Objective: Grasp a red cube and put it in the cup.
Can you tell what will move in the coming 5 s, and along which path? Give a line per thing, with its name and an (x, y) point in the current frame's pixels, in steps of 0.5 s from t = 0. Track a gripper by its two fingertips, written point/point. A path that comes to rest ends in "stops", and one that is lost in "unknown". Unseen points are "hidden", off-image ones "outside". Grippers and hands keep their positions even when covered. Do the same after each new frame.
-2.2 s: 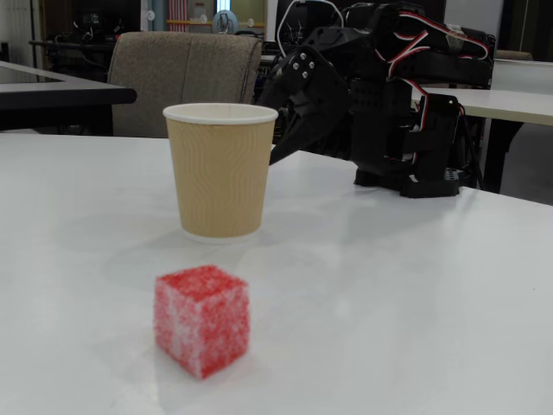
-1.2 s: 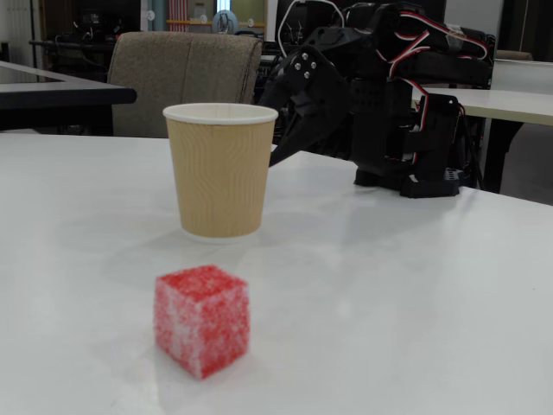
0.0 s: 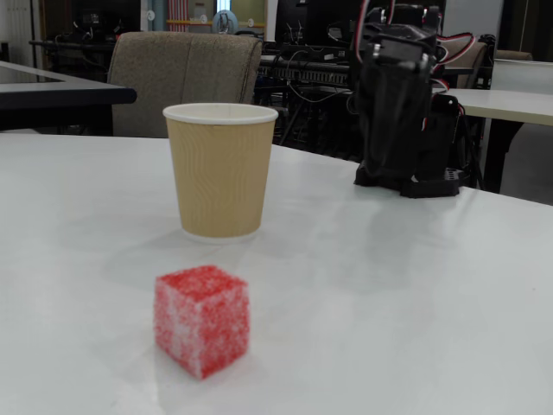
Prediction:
red cube: (201, 319) (201, 319) (201, 319) (201, 319) (201, 319) (201, 319) (201, 319) (201, 319) (201, 319) (185, 317) (157, 314)
gripper: (374, 176)/(376, 172) (375, 199)/(382, 198) (351, 187)/(361, 187) (300, 213)/(357, 216) (259, 235)/(316, 242) (222, 273)/(283, 285) (248, 315)/(319, 328) (196, 316)/(288, 338) (177, 308)/(266, 332) (138, 325)/(227, 354) (109, 329)/(196, 361)

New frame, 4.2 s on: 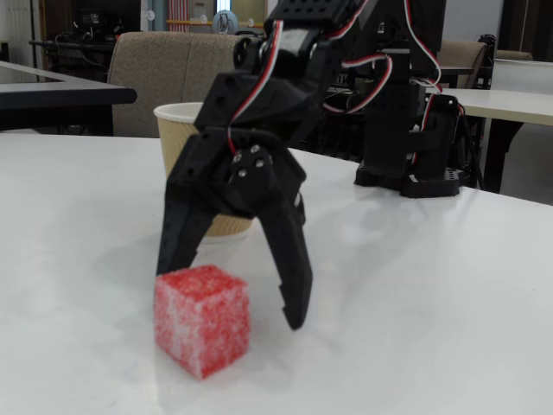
red cube: (201, 319) (174, 316) (146, 312) (118, 309) (130, 266) (195, 138) (216, 80) (221, 51) (221, 43) (221, 46) hidden
gripper: (161, 312)/(253, 338) (118, 327)/(205, 358) (105, 330)/(171, 355) (92, 326)/(125, 338) (91, 296)/(121, 306) (176, 163)/(210, 166) (179, 49)/(209, 48) (194, 63)/(217, 62) (196, 57)/(216, 55) (196, 60)/(212, 58) (196, 60)/(225, 54)

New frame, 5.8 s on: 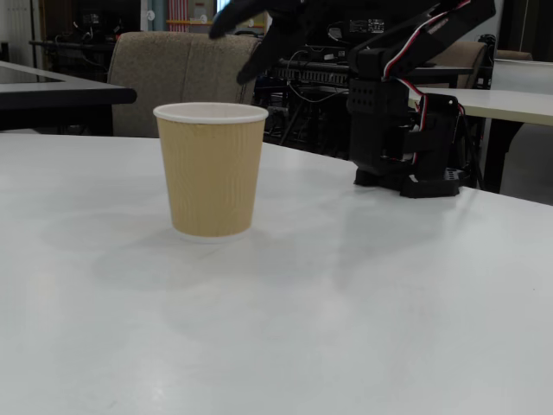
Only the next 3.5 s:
gripper: (222, 76)/(208, 50) (236, 123)/(231, 117) (264, 155)/(264, 155) (284, 180)/(284, 180) (291, 196)/(291, 196) (260, 180)/(260, 180) (249, 171)/(249, 171) (248, 171)/(248, 171)

